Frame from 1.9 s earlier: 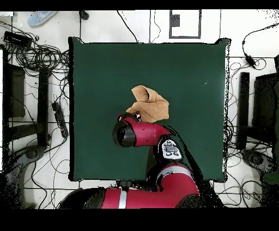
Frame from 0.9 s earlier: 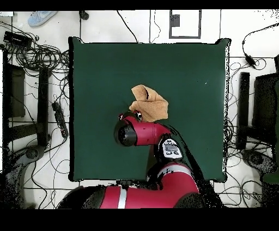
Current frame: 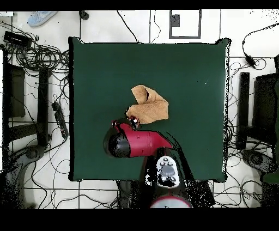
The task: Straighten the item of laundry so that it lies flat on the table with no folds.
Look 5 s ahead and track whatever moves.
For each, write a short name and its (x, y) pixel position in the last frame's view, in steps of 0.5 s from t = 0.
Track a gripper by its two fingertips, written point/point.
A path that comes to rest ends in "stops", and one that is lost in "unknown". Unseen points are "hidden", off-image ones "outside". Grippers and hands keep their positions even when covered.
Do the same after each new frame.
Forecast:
tan towel: (147, 106) (145, 108) (136, 112) (114, 121) (92, 128) (74, 130) (53, 134) (30, 136) (24, 138) (32, 131) (106, 115)
gripper: (129, 117)/(129, 117) (129, 123)/(129, 123) (119, 126)/(119, 126) (91, 139)/(91, 139) (65, 144)/(65, 144) (44, 142)/(44, 142) (22, 145)/(22, 145) outside outside outside (87, 122)/(87, 122)

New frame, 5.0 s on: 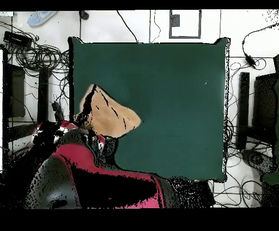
tan towel: (106, 115) (125, 110) (135, 107) (121, 113) (93, 133) (64, 143) (53, 144) (41, 141) (37, 141) (45, 133) (80, 121)
gripper: (87, 122)/(87, 122) (128, 113)/(128, 113) (131, 112)/(131, 112) (108, 119)/(108, 119) (66, 142)/(66, 142) (34, 154)/(34, 154) (18, 154)/(18, 154) (4, 153)/(4, 153) outside (15, 141)/(15, 141) (57, 124)/(57, 124)

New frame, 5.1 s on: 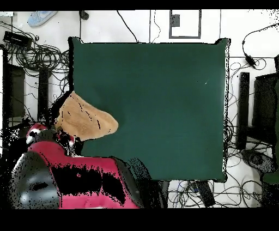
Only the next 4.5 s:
tan towel: (83, 119) (95, 109) (107, 99) (118, 98) (140, 105) (143, 109) (143, 107) (153, 102) (163, 100) (174, 95)
gripper: (57, 124)/(57, 124) (80, 111)/(80, 111) (95, 107)/(95, 107) (115, 107)/(115, 107) (136, 119)/(136, 119) (144, 117)/(144, 117) (148, 108)/(148, 108) (161, 101)/(161, 101) (174, 95)/(174, 95) (187, 91)/(187, 91)

